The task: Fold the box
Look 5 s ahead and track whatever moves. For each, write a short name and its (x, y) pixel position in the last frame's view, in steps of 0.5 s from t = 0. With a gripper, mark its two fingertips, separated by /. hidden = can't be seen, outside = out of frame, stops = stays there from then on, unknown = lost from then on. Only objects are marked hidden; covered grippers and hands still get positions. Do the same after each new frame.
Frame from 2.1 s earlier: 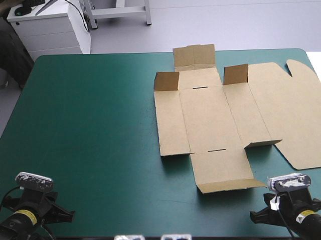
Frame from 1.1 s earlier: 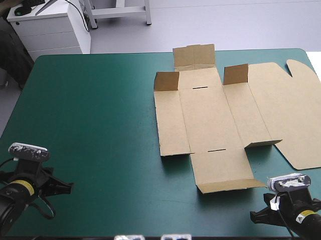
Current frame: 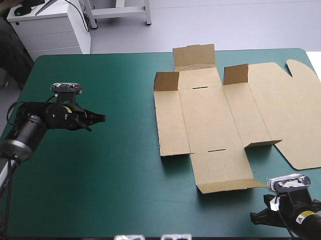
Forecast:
brown cardboard box: (238, 116) (238, 116) (238, 116) (238, 116) (238, 116) (238, 116) (238, 116) (239, 116) (240, 116) (241, 117) (239, 123)
left gripper: (83, 118)/(80, 118) (111, 111)/(108, 112) (123, 108)/(122, 110) (129, 114)/(124, 119) (144, 115)/(135, 123) (154, 113)/(145, 122) (163, 110)/(155, 119) (170, 111)/(162, 119) (175, 113)/(167, 120) (174, 115)/(171, 117) (170, 113)/(168, 114)

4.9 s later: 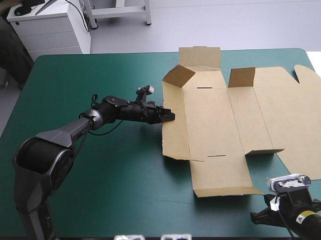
brown cardboard box: (242, 120) (229, 131) (198, 136) (155, 136) (143, 142) (146, 144) stops
left gripper: (175, 116)/(173, 118) (154, 102)/(151, 102) (126, 87)/(124, 86) (115, 84)/(114, 82) (121, 86)/(120, 83) (133, 94)/(133, 91) (138, 97)/(138, 92) (140, 96)/(140, 89) (141, 96)/(141, 88) (141, 97)/(142, 88) (142, 100)/(142, 88)
right gripper: (275, 205)/(278, 205) (275, 205)/(278, 205) (275, 205)/(278, 205) (273, 205)/(276, 204) (272, 204)/(276, 204) (272, 196)/(275, 196) (255, 152)/(261, 153) (230, 93)/(241, 95) (214, 67)/(227, 69) (209, 76)/(220, 78) (207, 86)/(216, 88)

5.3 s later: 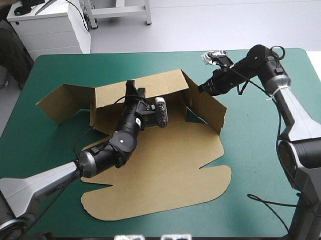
left gripper: (142, 103)/(142, 89) (142, 103)/(143, 88) (142, 103)/(143, 88) (142, 103)/(143, 88) (142, 103)/(143, 88) (142, 103)/(143, 88) (142, 103)/(143, 88) (142, 103)/(143, 88) (140, 102)/(140, 86) (136, 101)/(135, 86) (133, 101)/(132, 86)
right gripper: (206, 92)/(213, 95) (203, 96)/(210, 98) (200, 99)/(207, 101) (199, 102)/(206, 103) (203, 102)/(208, 98) (205, 97)/(210, 89) (205, 96)/(209, 84) (194, 99)/(199, 87) (181, 102)/(183, 88) (172, 95)/(176, 84) (166, 87)/(171, 80)

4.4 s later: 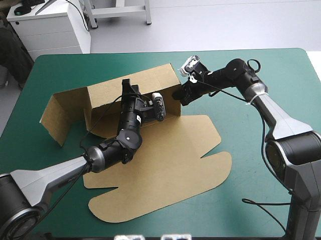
brown cardboard box: (143, 141) (144, 140) (144, 140) (147, 141) (155, 145) (163, 149) (169, 150) (171, 149) (172, 147) stops
left gripper: (136, 101)/(136, 86) (133, 101)/(132, 86) (133, 102)/(132, 86) (138, 102)/(137, 86) (122, 90)/(121, 74) (106, 78)/(105, 62) (90, 74)/(87, 60) (75, 85)/(64, 76) (59, 96)/(42, 91) (52, 103)/(30, 100) (49, 109)/(32, 106)
right gripper: (173, 96)/(176, 85) (166, 88)/(172, 80) (166, 87)/(169, 84) (167, 87)/(170, 84) (175, 89)/(178, 87) (183, 92)/(186, 90) (189, 93)/(192, 91) (194, 92)/(197, 91) (198, 92)/(201, 90) (205, 76)/(220, 74) (203, 85)/(218, 82)

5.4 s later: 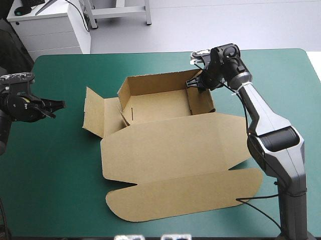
brown cardboard box: (172, 145) (171, 145) (173, 126) (177, 98) (173, 94) (170, 96) (167, 107) (162, 116) (153, 119) (150, 126) (147, 134)
left gripper: (47, 115)/(33, 111) (46, 114)/(32, 111) (32, 108)/(21, 110) (51, 90)/(43, 96) (74, 78)/(67, 85) (82, 65)/(78, 70) (86, 62)/(84, 67) (90, 69)/(88, 74) (92, 77)/(90, 81) (92, 86)/(87, 91) (91, 96)/(83, 102)
right gripper: (201, 92)/(215, 89) (204, 94)/(207, 94) (213, 77)/(216, 77) (234, 51)/(237, 50) (237, 46)/(241, 45) (230, 49)/(234, 49) (218, 57)/(222, 56) (204, 62)/(208, 61) (192, 64)/(196, 63) (182, 69)/(186, 68) (172, 74)/(176, 72)

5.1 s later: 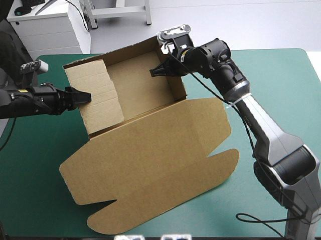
brown cardboard box: (147, 134) (148, 134) (151, 140) (156, 149) (159, 157) (160, 164) (160, 167) (161, 168) (166, 167) stops
left gripper: (91, 97)/(82, 104) (86, 102)/(75, 106) (95, 103)/(86, 106) (107, 103)/(100, 104) (117, 105)/(113, 105) (123, 113)/(119, 113) (125, 116)/(121, 116) (129, 121)/(116, 119) (132, 115)/(113, 111) (104, 92)/(84, 89) (78, 73)/(57, 71)
right gripper: (171, 74)/(175, 73) (173, 75)/(176, 74) (181, 83)/(185, 82) (191, 92)/(194, 91) (198, 101)/(202, 101) (200, 112)/(203, 112) (200, 116)/(204, 116) (197, 119)/(209, 117) (192, 109)/(210, 106) (196, 95)/(215, 92) (200, 84)/(219, 82)

